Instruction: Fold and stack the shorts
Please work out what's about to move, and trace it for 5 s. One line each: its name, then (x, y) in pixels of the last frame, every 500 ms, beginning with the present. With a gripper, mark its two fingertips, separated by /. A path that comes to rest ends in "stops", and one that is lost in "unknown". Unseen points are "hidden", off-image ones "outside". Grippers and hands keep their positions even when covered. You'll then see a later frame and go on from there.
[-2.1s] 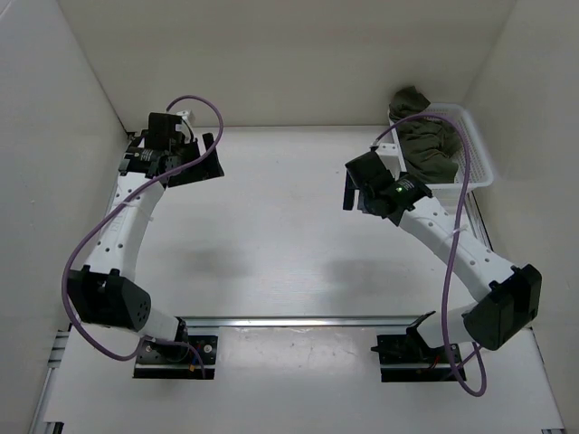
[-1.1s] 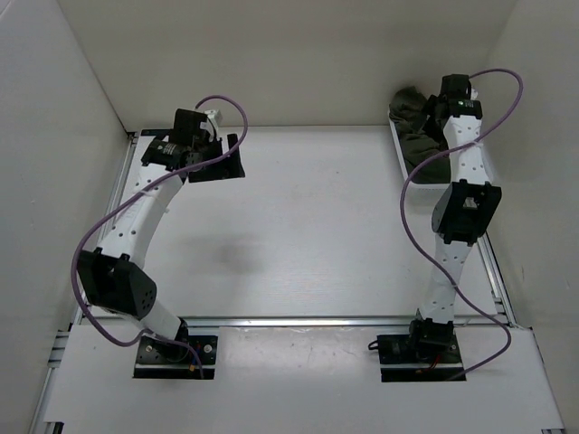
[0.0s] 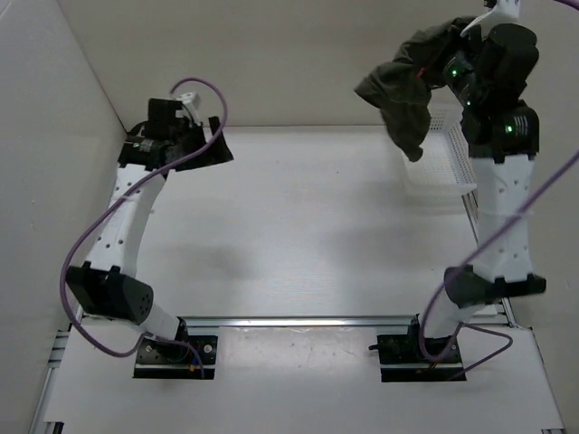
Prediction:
dark olive shorts: (413, 83) (317, 179) (300, 215) (299, 218) (299, 212) (294, 203) (298, 212) (298, 214) (303, 199) (307, 136) (298, 197)
robot's left gripper: (201, 162)/(230, 156) (162, 162)/(192, 149) (233, 221)/(234, 221) (244, 238)/(268, 229) (261, 202)/(261, 202) (298, 155)/(298, 155) (260, 199)/(275, 198) (230, 217)/(255, 206) (254, 198)/(255, 197) (201, 106)/(201, 106) (200, 232)/(218, 220)
robot's right gripper: (413, 48)/(413, 48) (292, 184)/(318, 181) (325, 196)/(336, 197) (309, 193)/(334, 195) (370, 187)/(397, 196) (388, 181)/(414, 193) (380, 207)/(404, 220) (340, 209)/(362, 221) (334, 179)/(334, 179) (369, 104)/(369, 104) (358, 239)/(377, 248)

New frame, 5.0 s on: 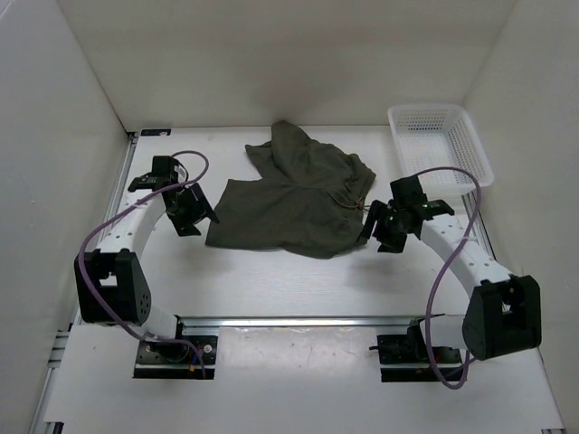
dark olive shorts: (298, 197) (298, 197) (299, 196) (302, 172) (309, 185) (309, 196) (313, 200) (309, 195) (307, 185) (310, 176) (310, 193)
robot's left gripper: (200, 232)/(217, 220) (201, 249)/(223, 233) (218, 236)/(218, 235) (214, 151)/(215, 151) (224, 225)/(225, 225) (223, 221)/(223, 220) (224, 221)/(224, 221) (224, 221)/(224, 221) (223, 148)/(223, 148) (216, 197)/(216, 197) (226, 211)/(226, 211)
robot's right gripper: (358, 239)/(377, 248) (350, 249)/(370, 263) (346, 244)/(352, 249) (361, 124)/(361, 124) (375, 224)/(376, 224) (360, 215)/(381, 225) (366, 243)/(381, 253) (361, 246)/(366, 250) (367, 125)/(367, 125) (381, 168)/(381, 168) (358, 204)/(375, 214)

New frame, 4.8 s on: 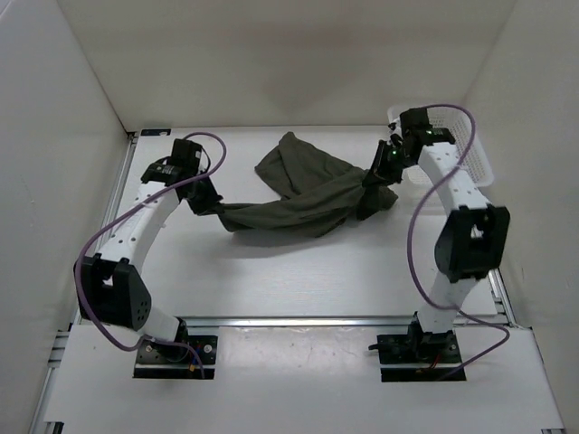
dark olive shorts: (310, 192) (310, 194) (310, 194) (310, 194) (310, 194) (309, 192) (305, 180) (301, 162) (302, 174) (307, 201) (303, 194)
robot's left gripper: (222, 210)/(222, 210) (227, 212)/(228, 212) (228, 213)/(229, 212) (228, 213)/(228, 212) (224, 206)/(224, 206) (224, 206)/(224, 206) (220, 206)/(221, 206) (200, 103)/(200, 103) (212, 221)/(213, 221) (217, 227)/(217, 226) (218, 216)/(218, 216)
robot's right gripper: (364, 184)/(367, 185) (362, 200)/(380, 211) (338, 182)/(353, 197) (336, 187)/(337, 188) (334, 163)/(349, 178) (328, 180)/(340, 191) (339, 185)/(339, 185) (376, 76)/(376, 76) (368, 219)/(369, 220) (358, 245)/(372, 257) (366, 227)/(366, 227)

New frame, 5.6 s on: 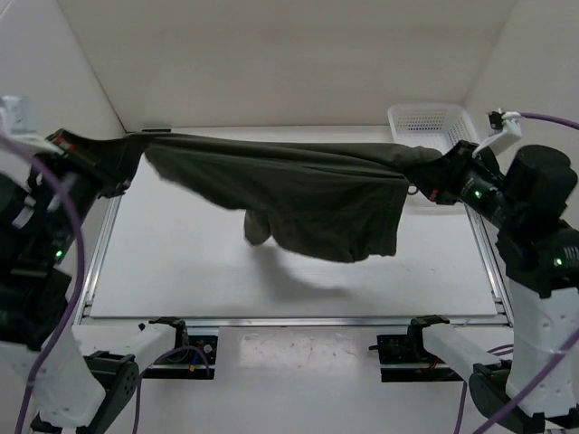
dark olive shorts: (299, 185) (290, 221) (291, 221) (291, 221) (292, 221) (279, 212) (280, 212) (280, 212) (284, 204) (292, 226) (292, 226)
robot's left gripper: (138, 132)/(138, 132) (159, 131)/(159, 131) (203, 153)/(224, 143) (210, 234)/(232, 225) (228, 256)/(228, 256) (210, 207)/(210, 207) (188, 228)/(207, 216) (207, 275)/(224, 263) (212, 245)/(212, 245) (201, 271)/(222, 256) (212, 278)/(227, 266)
robot's right gripper: (409, 167)/(409, 167) (393, 185)/(394, 185) (348, 163)/(371, 173) (362, 226)/(384, 236) (363, 241)/(386, 254) (358, 242)/(379, 256) (354, 239)/(370, 250) (359, 236)/(359, 236) (365, 224)/(365, 224) (372, 268)/(379, 272) (365, 263)/(377, 273)

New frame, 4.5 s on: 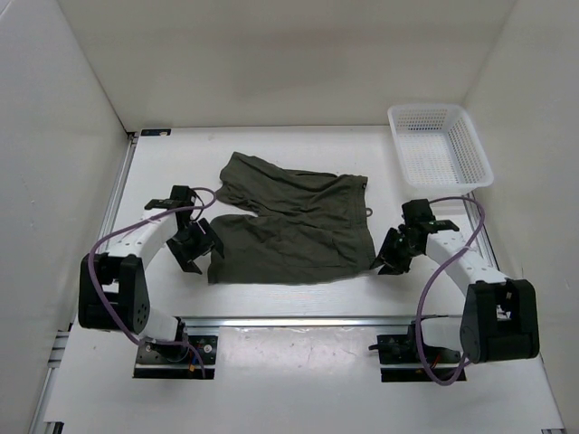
dark olive shorts: (292, 226) (292, 226) (292, 226) (285, 202) (289, 186) stops
robot's left gripper: (201, 271)/(222, 256) (210, 278)/(227, 265) (221, 267)/(221, 267) (212, 192)/(212, 192) (225, 140)/(225, 140) (220, 158)/(225, 155) (222, 182)/(240, 175) (230, 192)/(230, 192) (216, 201)/(216, 201) (200, 199)/(224, 188) (223, 195)/(229, 193)
robot's right gripper: (372, 267)/(378, 271) (365, 264)/(378, 273) (368, 263)/(368, 263) (375, 221)/(375, 221) (368, 177)/(368, 177) (356, 170)/(377, 184) (357, 188)/(378, 200) (357, 187)/(378, 199) (358, 187)/(379, 198) (357, 188)/(380, 200) (348, 195)/(370, 206)

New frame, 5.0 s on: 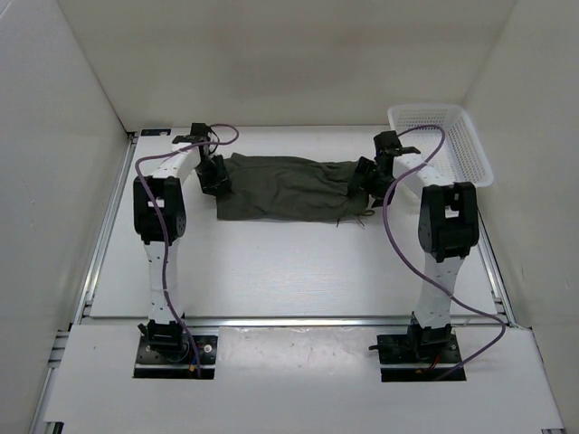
dark olive shorts: (291, 188) (289, 199) (275, 219) (274, 220) (272, 212) (272, 206) (302, 212) (311, 222) stops
robot's left gripper: (220, 196)/(231, 191) (220, 209)/(221, 208) (201, 221)/(202, 221) (201, 222)/(201, 222) (199, 209)/(199, 208) (209, 173)/(209, 173) (306, 188)/(306, 188) (302, 209)/(329, 215) (278, 201)/(306, 202) (256, 201)/(284, 200) (254, 204)/(283, 203)
robot's right gripper: (349, 195)/(371, 206) (344, 208)/(364, 216) (336, 223)/(360, 230) (337, 202)/(339, 202) (337, 202)/(337, 202) (344, 178)/(371, 186) (373, 210)/(400, 222) (374, 216)/(401, 228) (351, 212)/(374, 221) (329, 228)/(346, 232) (333, 236)/(333, 236)

